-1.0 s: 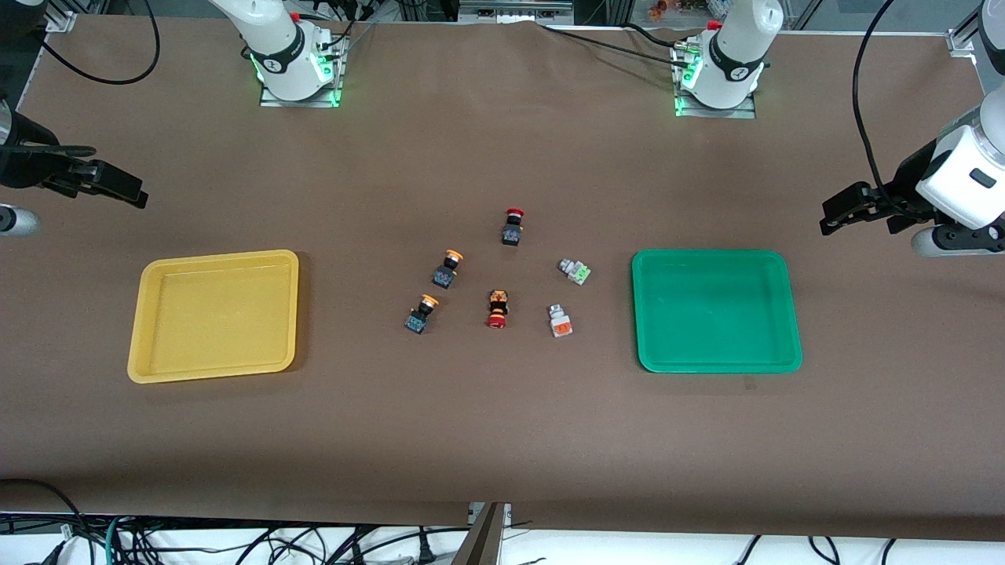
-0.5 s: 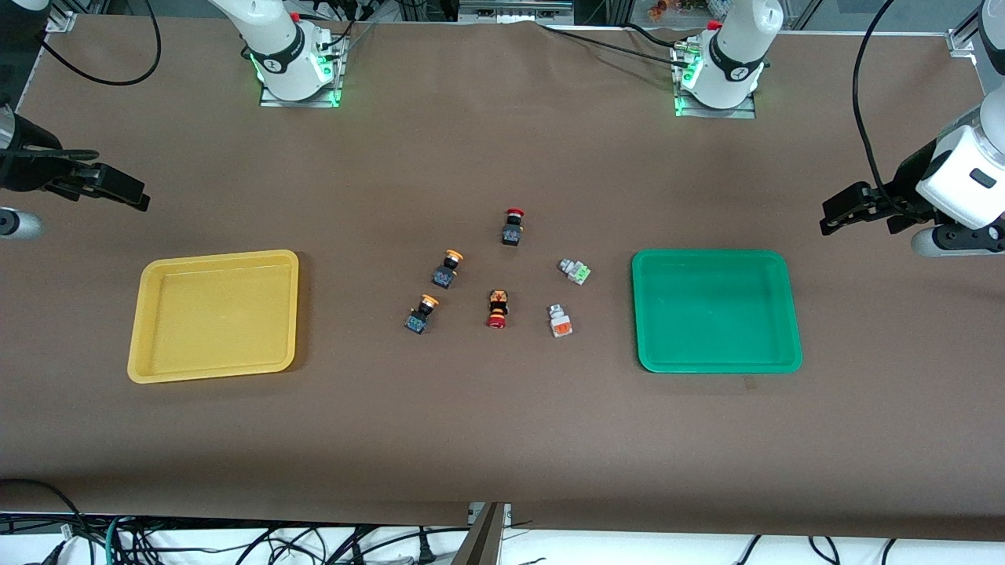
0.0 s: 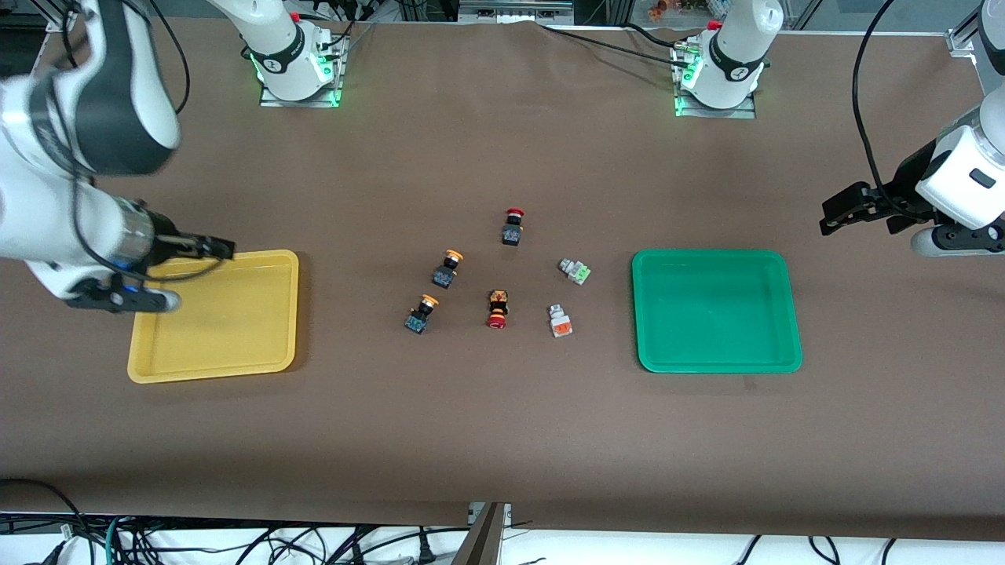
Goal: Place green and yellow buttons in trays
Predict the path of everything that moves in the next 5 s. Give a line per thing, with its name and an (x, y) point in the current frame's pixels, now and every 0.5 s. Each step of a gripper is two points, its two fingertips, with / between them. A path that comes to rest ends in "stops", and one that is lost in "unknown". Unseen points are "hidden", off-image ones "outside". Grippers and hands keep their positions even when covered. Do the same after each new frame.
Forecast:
yellow-capped black button: (421, 314) (421, 314) (421, 314) (388, 313) (292, 312) (219, 307) (193, 302) (198, 302) stops
white and green button: (575, 272) (575, 272) (575, 272) (575, 272) (575, 272) (575, 272) (597, 276) (652, 286) (706, 298) (714, 317) hidden
robot's left gripper: (823, 229)/(885, 227) (772, 242)/(831, 244) (746, 281)/(799, 281) (684, 292)/(729, 279) (598, 290)/(632, 266) (562, 287)/(592, 261) (571, 277)/(581, 270) (592, 278)/(592, 278) (705, 303)/(705, 303) (698, 320)/(729, 311) (631, 326)/(663, 314)
robot's right gripper: (173, 249)/(228, 254) (323, 308)/(363, 327) (400, 309)/(434, 331) (407, 317)/(428, 330) (323, 329)/(341, 334) (192, 315)/(211, 315) (188, 310)/(214, 310) (295, 303)/(337, 311) (402, 282)/(440, 298) (426, 278)/(462, 293) (425, 286)/(441, 292)

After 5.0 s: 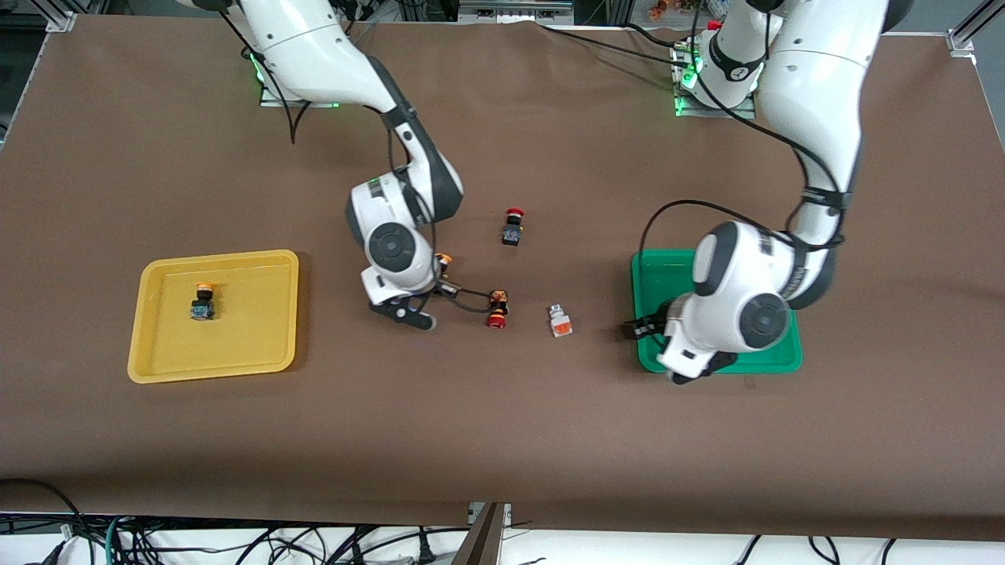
yellow-capped black button: (438, 272) (284, 297) (267, 300) (254, 301) stops
white and orange button: (559, 320) (559, 320) (559, 320) (559, 320) (607, 328) (655, 329) (675, 328) stops
robot's left gripper: (630, 326)/(661, 314) (550, 333)/(579, 317) (542, 339)/(572, 324) (547, 334)/(564, 326) (582, 338)/(583, 338) (671, 334)/(672, 334) (658, 327)/(691, 326) (703, 296)/(752, 296) (801, 237)/(864, 241) (821, 219)/(886, 223) (839, 206)/(901, 209)
robot's right gripper: (424, 286)/(440, 292) (277, 312)/(295, 313) (239, 317)/(264, 317) (180, 296)/(228, 293) (130, 243)/(187, 245) (70, 185)/(133, 187) (60, 175)/(124, 177) stops

